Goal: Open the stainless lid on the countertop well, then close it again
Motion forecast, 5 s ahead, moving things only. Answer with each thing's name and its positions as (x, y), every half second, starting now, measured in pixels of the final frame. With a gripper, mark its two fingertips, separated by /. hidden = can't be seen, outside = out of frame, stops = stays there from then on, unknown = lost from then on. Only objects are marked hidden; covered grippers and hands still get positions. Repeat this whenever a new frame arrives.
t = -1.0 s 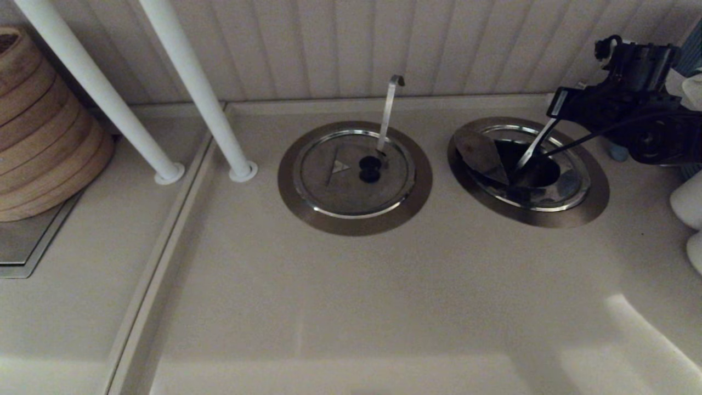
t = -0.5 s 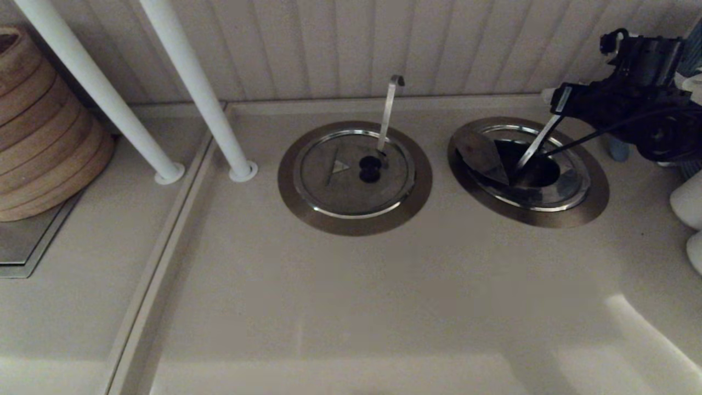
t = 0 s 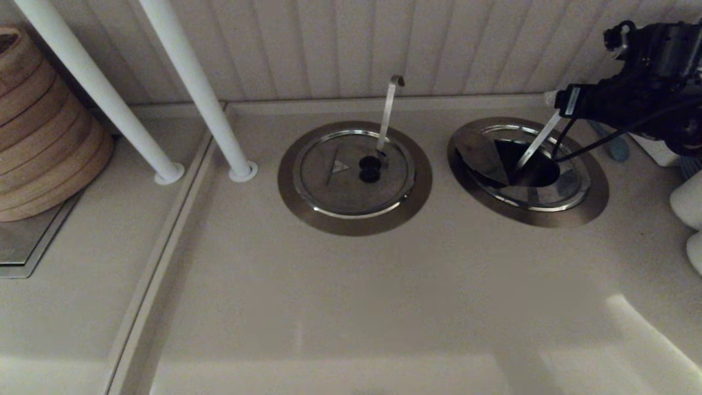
robot's right gripper: (547, 94)/(600, 97) (533, 103)/(582, 106) (539, 92)/(573, 105) (564, 108)/(603, 118) outside outside outside outside outside outside outside

